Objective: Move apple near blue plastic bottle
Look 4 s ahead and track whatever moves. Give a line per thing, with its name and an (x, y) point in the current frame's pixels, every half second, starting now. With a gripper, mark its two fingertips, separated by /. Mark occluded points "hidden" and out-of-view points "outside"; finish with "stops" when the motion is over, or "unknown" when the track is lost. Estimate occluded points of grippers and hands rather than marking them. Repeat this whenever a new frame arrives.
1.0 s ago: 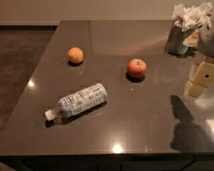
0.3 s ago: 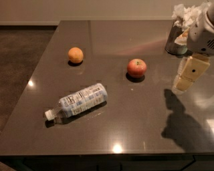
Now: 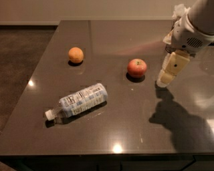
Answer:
red apple: (137, 68) (137, 68) (137, 68) (137, 68) (136, 68) (135, 67) (127, 70) (118, 75) (113, 79)
robot gripper: (161, 85)/(160, 76) (145, 79)/(146, 69) (134, 79)/(137, 67) (131, 80)/(134, 66) (131, 78)/(133, 65) (131, 76)/(132, 64) (124, 79)/(124, 67) (118, 85)/(114, 71) (114, 89)/(108, 73)

